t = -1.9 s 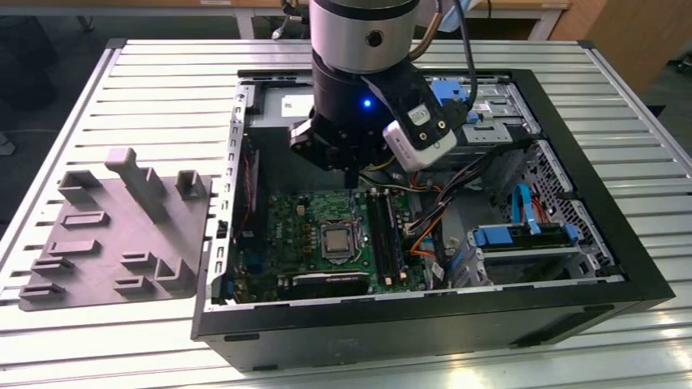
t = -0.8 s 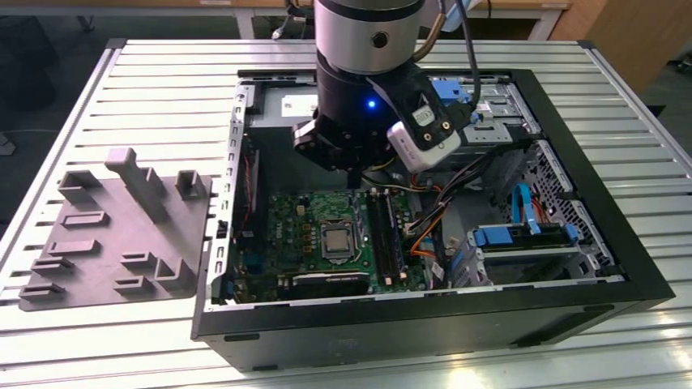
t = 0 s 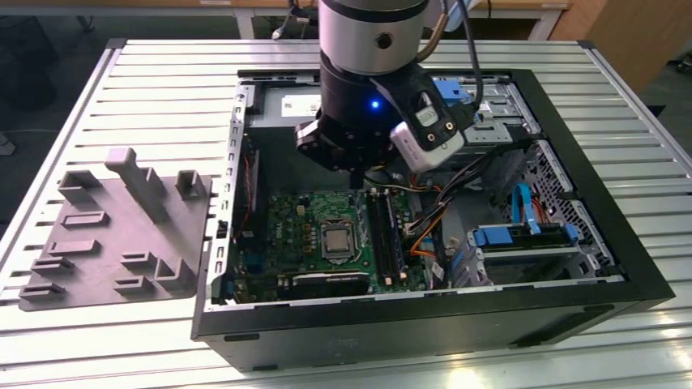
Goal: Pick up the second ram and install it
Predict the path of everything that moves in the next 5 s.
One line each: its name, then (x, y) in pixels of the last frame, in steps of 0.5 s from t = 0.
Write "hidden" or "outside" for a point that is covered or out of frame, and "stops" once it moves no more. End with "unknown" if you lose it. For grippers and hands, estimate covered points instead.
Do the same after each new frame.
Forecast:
RAM stick: (359, 212) (361, 212) (362, 212) (364, 212) (365, 212) (366, 212) (366, 212) (367, 213) (368, 213) (370, 213) (375, 214)

